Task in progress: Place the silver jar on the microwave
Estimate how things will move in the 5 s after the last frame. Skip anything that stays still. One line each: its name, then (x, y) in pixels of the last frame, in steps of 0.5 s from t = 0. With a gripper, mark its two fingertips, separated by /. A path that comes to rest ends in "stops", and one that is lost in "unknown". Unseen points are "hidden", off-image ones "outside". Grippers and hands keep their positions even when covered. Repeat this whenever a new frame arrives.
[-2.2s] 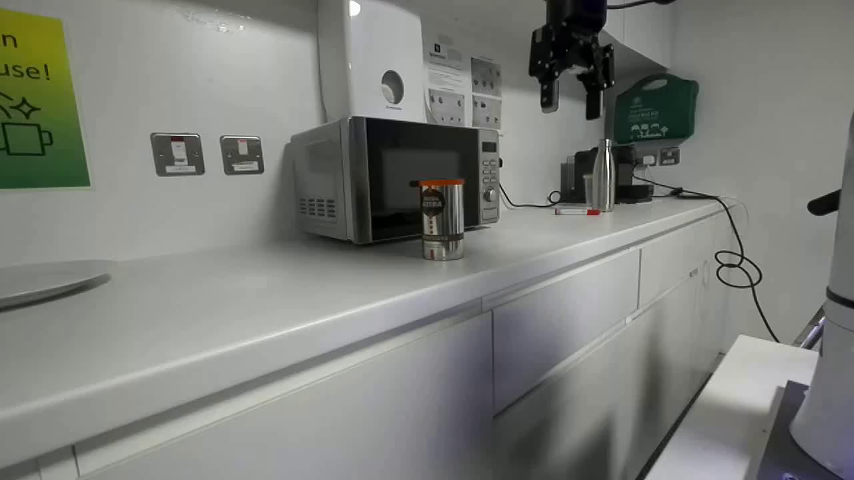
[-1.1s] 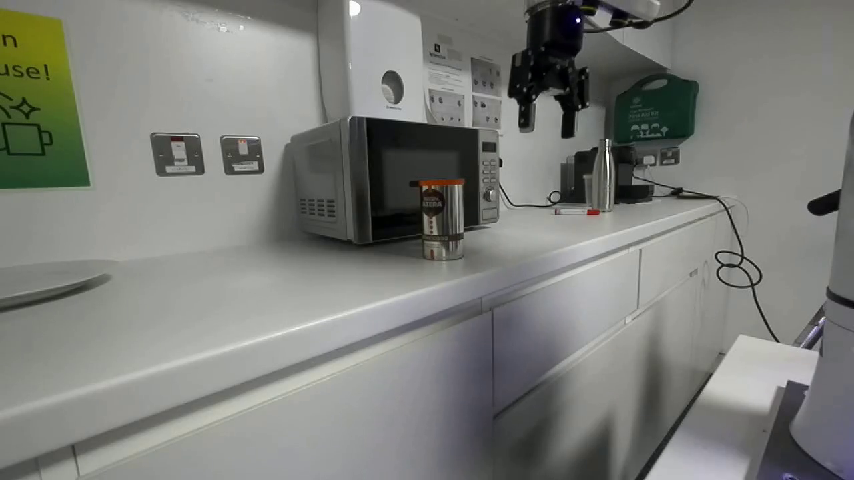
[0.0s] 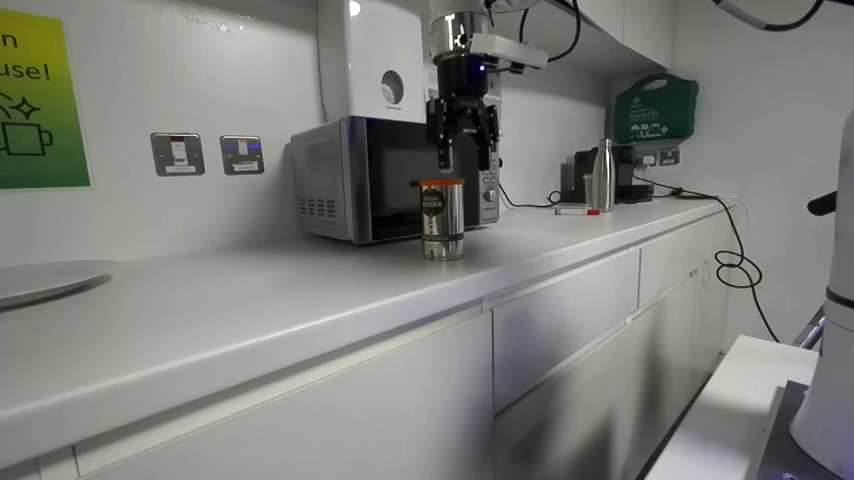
silver jar with orange lid: (442, 220) (440, 220) (439, 220) (442, 219) (444, 211) (444, 199) (443, 163) (447, 133) (451, 103) (450, 97) (449, 92)
gripper: (484, 171)/(450, 174) (463, 176)/(430, 181) (454, 182)/(421, 188) (455, 186)/(426, 191) (457, 186)/(428, 190) (458, 169)/(429, 174) (456, 132)/(426, 139) (458, 96)/(427, 102) (462, 72)/(430, 79) (465, 56)/(433, 63) (468, 54)/(435, 61)

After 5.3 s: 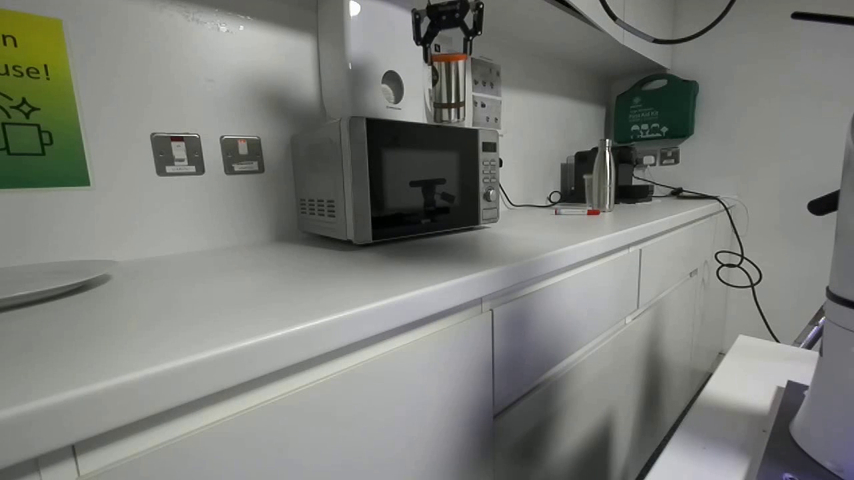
gripper: (464, 58)/(431, 64) (463, 60)/(430, 65) (464, 62)/(431, 67) (462, 65)/(430, 69) (458, 67)/(427, 72) (456, 69)/(425, 74) (455, 69)/(422, 75) (456, 79)/(421, 86) (452, 81)/(417, 88) (457, 75)/(421, 84) (464, 84)/(425, 92)

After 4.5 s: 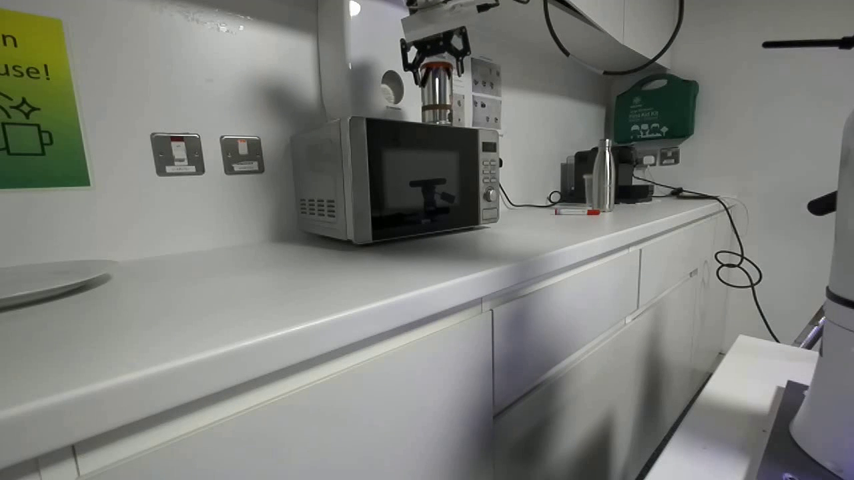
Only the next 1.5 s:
gripper: (458, 75)/(422, 85) (465, 84)/(425, 92) (487, 92)/(448, 96) (509, 105)/(476, 107)

